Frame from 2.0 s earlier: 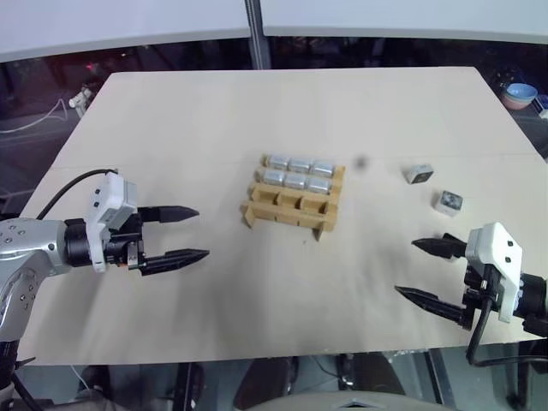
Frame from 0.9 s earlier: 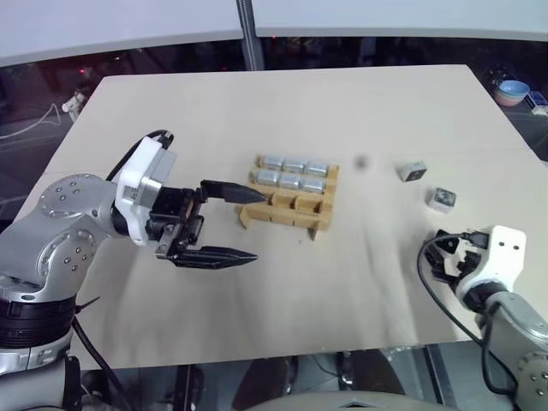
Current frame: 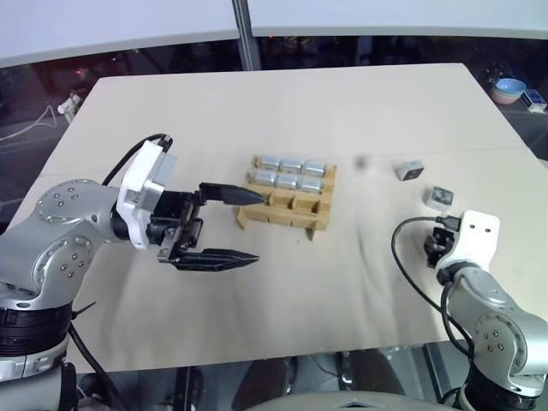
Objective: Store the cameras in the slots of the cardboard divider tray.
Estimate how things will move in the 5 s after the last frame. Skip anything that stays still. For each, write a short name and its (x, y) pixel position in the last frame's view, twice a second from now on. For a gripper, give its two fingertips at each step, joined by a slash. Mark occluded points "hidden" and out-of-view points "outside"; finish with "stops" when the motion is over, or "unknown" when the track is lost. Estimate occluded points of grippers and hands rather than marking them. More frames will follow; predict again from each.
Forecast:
small silver camera with black face: (440, 241) (372, 200) (332, 200) (302, 181) (262, 162) (260, 174) (255, 184) (263, 193) (254, 193) (258, 193) (260, 193)
left gripper: (266, 199)/(259, 258) (296, 180)/(310, 203) (322, 188)/(327, 194) (302, 171)/(306, 177) (266, 156)/(270, 162) (266, 169)/(270, 181) (261, 177)/(264, 192) (277, 174)/(271, 202) (294, 161)/(300, 204) (291, 168)/(303, 213) (282, 163)/(301, 202)
right gripper: (450, 235)/(429, 241) (383, 187)/(362, 213) (333, 181)/(324, 218) (349, 174)/(331, 219) (375, 165)/(355, 215) (385, 146)/(371, 199) (389, 153)/(371, 205) (391, 159)/(372, 212) (460, 187)/(425, 192) (458, 188)/(424, 193) (450, 187)/(430, 193)

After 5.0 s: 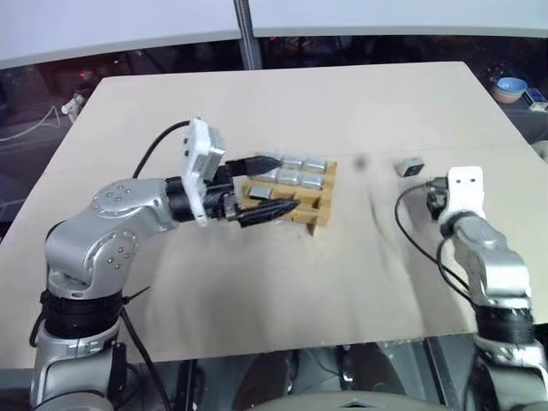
small silver camera with black face: (260, 193) hidden hidden (261, 193) (263, 193) (259, 193) (254, 194) (251, 194) stops
small silver camera with mottled face: (439, 191) (330, 192) (318, 187) (300, 169) (288, 182) (282, 185) (277, 188) (274, 188) stops
left gripper: (282, 163)/(301, 202) (323, 184)/(327, 190) (319, 177)/(323, 183) (305, 159)/(309, 166) (293, 173)/(298, 188) (288, 177)/(290, 193) (284, 179)/(282, 194) (282, 180)/(279, 194) stops
right gripper: (450, 187)/(430, 193) (334, 173)/(320, 211) (338, 162)/(319, 210) (366, 164)/(342, 211) (395, 177)/(375, 224) (402, 183)/(382, 228) stops

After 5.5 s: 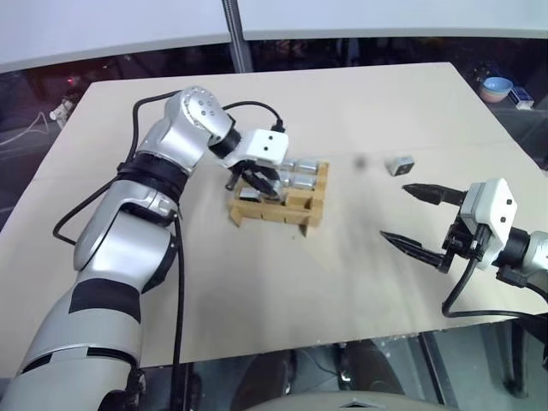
small grey camera with dark face: (400, 165) (403, 167) (401, 165) (401, 165) (404, 166) (401, 165) (401, 166) (400, 166) (383, 165) (313, 172) (307, 196)
left gripper: (281, 181)/(278, 196) (285, 184)/(282, 200) (288, 170)/(286, 195) (284, 153)/(288, 192) (260, 180)/(276, 219) (252, 195)/(272, 236) (251, 202)/(267, 249) (250, 203)/(267, 251) (241, 204)/(261, 251) (220, 206)/(237, 249) (200, 218)/(218, 261)
right gripper: (401, 187)/(379, 231) (400, 188)/(379, 232) (407, 182)/(381, 220) (416, 167)/(386, 198) (411, 155)/(387, 186) (410, 146)/(395, 180) (406, 152)/(393, 184) (401, 156)/(390, 178) (380, 159)/(373, 168) (320, 164)/(310, 179) (313, 187)/(307, 202)

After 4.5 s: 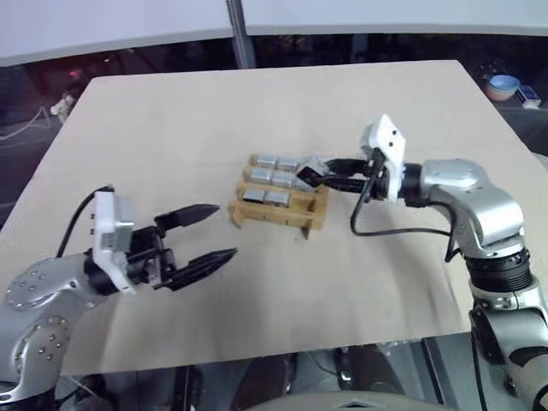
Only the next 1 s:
small grey camera with dark face: (313, 172) (307, 196) (304, 202)
left gripper: (220, 206)/(237, 249) (200, 218)/(218, 261) (202, 209)/(223, 253)
right gripper: (320, 164)/(310, 179) (313, 187)/(307, 202) (319, 193)/(313, 218)

